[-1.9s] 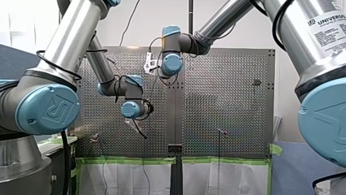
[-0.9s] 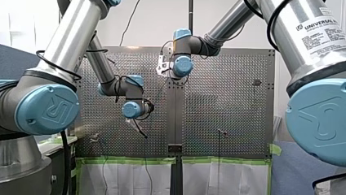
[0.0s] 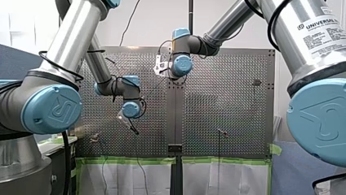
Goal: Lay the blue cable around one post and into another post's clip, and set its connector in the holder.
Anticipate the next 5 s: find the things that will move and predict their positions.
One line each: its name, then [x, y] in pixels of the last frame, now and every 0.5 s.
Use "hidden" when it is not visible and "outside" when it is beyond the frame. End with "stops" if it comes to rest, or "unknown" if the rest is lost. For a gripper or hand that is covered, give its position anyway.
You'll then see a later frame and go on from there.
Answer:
blue cable: [137, 150] [132, 147] [125, 140] [117, 132] [111, 123] [107, 112] [99, 103] [90, 93] [88, 89] [92, 92] [95, 95]
robot's left gripper: [138, 103] [136, 103] [135, 100] [126, 94] [119, 85] [110, 70] [103, 54] [93, 37] [88, 35] [89, 44] [93, 54]
robot's right gripper: [173, 75] [173, 76] [173, 76] [179, 77] [176, 72] [168, 61] [165, 48] [161, 43] [158, 42] [158, 43] [162, 48]

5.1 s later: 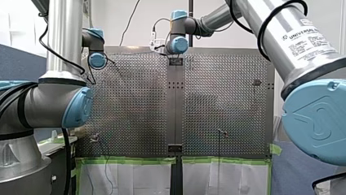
blue cable: [96, 95] [98, 97] [101, 99] [103, 100] [112, 97] [119, 94] [125, 93] [132, 93] [137, 95] [142, 97] [148, 98]
robot's left gripper: [94, 56] [96, 67] [99, 72] [101, 76] [101, 80] [104, 84] stops
robot's right gripper: [162, 50] [165, 57] [169, 66] [177, 76] [191, 83] [208, 91] [226, 99] [246, 108] [262, 115] [277, 129] [285, 129]

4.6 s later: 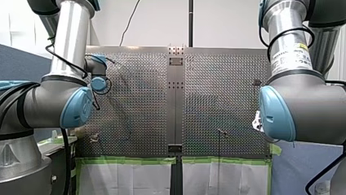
blue cable: [143, 97] [148, 98] [146, 99] [146, 101] [146, 102] [146, 103] [147, 104] stops
robot's right gripper: [278, 131] [283, 128] [260, 121] [257, 135] [252, 135] [252, 135] [256, 127] [263, 132] [268, 140] [263, 146] [261, 130]

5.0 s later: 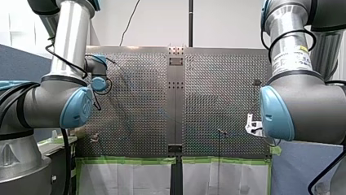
robot's left gripper: [103, 84] [103, 87] [107, 86] [108, 89] [110, 82] [110, 78] [104, 68] [87, 48] [83, 28] [90, 23] [99, 15]
robot's right gripper: [261, 130] [260, 115] [259, 110] [256, 109] [255, 109] stops

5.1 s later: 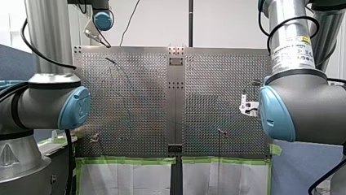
robot's left gripper: [100, 15] [99, 25] [100, 31] [100, 36] [101, 40] [100, 44] [99, 48] [98, 52] stops

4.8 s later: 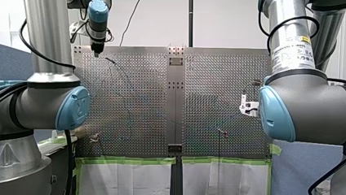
robot's left gripper: [98, 52] [99, 52] [110, 52] [126, 69] [137, 77] [153, 91] [167, 106] [182, 118] [194, 120] [197, 126] [195, 136]

